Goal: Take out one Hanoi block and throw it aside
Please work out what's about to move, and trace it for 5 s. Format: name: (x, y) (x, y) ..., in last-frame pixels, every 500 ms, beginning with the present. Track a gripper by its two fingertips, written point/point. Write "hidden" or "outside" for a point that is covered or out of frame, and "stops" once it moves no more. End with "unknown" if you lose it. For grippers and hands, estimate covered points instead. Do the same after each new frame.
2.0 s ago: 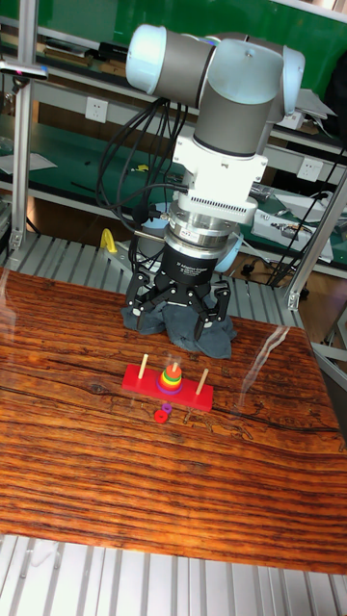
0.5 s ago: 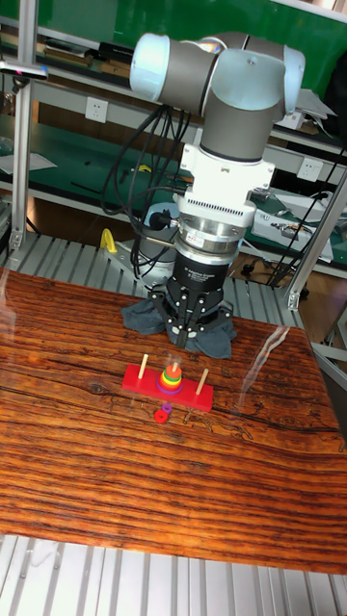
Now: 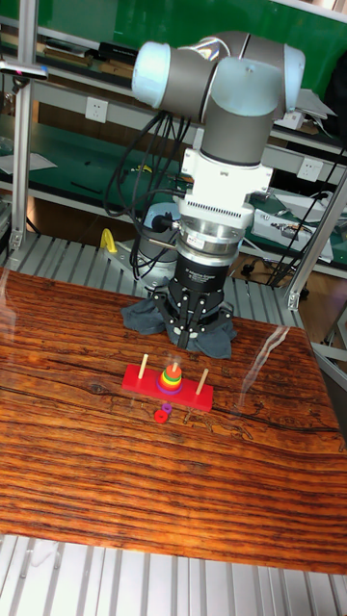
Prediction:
black two-finger gripper: (180, 347)/(184, 349) (180, 347)/(184, 349) (181, 341)/(185, 342) (182, 340)/(186, 341) (183, 341)/(188, 342) (186, 342)/(198, 344) (181, 342)/(199, 346) (178, 344)/(197, 348) (172, 349)/(193, 353) (168, 355)/(190, 359) (169, 358)/(192, 363)

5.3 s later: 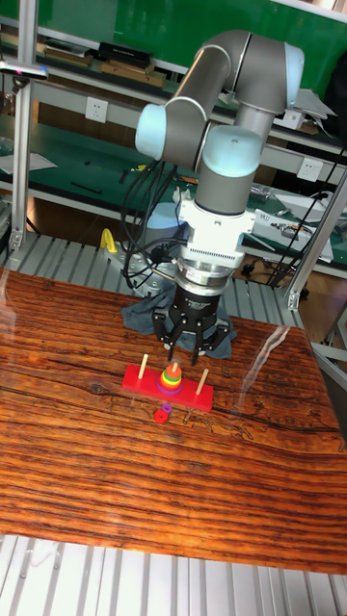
black two-finger gripper: (170, 360)/(194, 365) (167, 364)/(190, 369) (165, 365)/(189, 369) (164, 367)/(188, 370) (164, 368)/(188, 371) (164, 368)/(188, 371) (163, 364)/(186, 367) (162, 361)/(185, 364) (162, 362)/(185, 366) (164, 368)/(187, 372) (165, 371)/(184, 376)

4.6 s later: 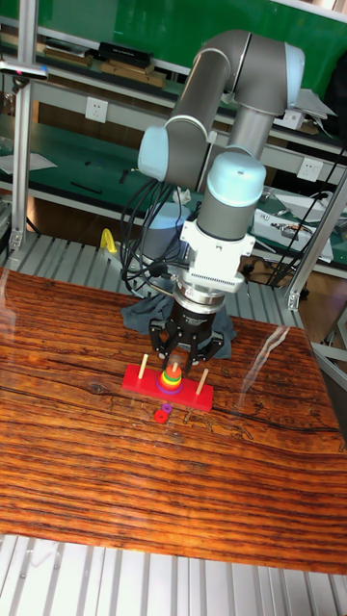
orange Hanoi disc: (173, 372) (173, 372) (173, 372) (173, 372) (173, 372) (173, 372) (173, 372) (175, 370) (176, 367) (176, 365) (176, 363)
black two-finger gripper: (164, 369)/(187, 373) (166, 372)/(183, 377) (166, 373)/(182, 378) (165, 373)/(182, 378) (165, 373)/(183, 377) (164, 373)/(183, 377) (164, 372)/(183, 377) (165, 370)/(184, 375) (166, 367)/(185, 372) (167, 365)/(185, 370) (167, 362)/(186, 367)

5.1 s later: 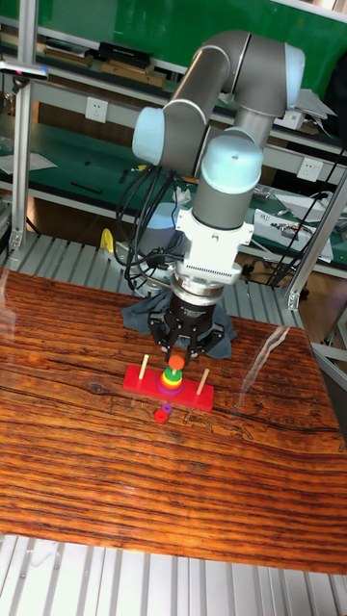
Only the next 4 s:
orange Hanoi disc: (176, 363) (169, 377) (163, 392) (158, 401) (153, 410) (152, 417) (151, 425) (151, 428) (151, 428)
black two-finger gripper: (167, 362)/(186, 366) (160, 376)/(179, 381) (153, 391)/(172, 396) (148, 400)/(168, 404) (143, 409)/(163, 412) (141, 409)/(162, 412) (139, 410)/(162, 412) (143, 404)/(158, 405) (149, 395)/(152, 396)

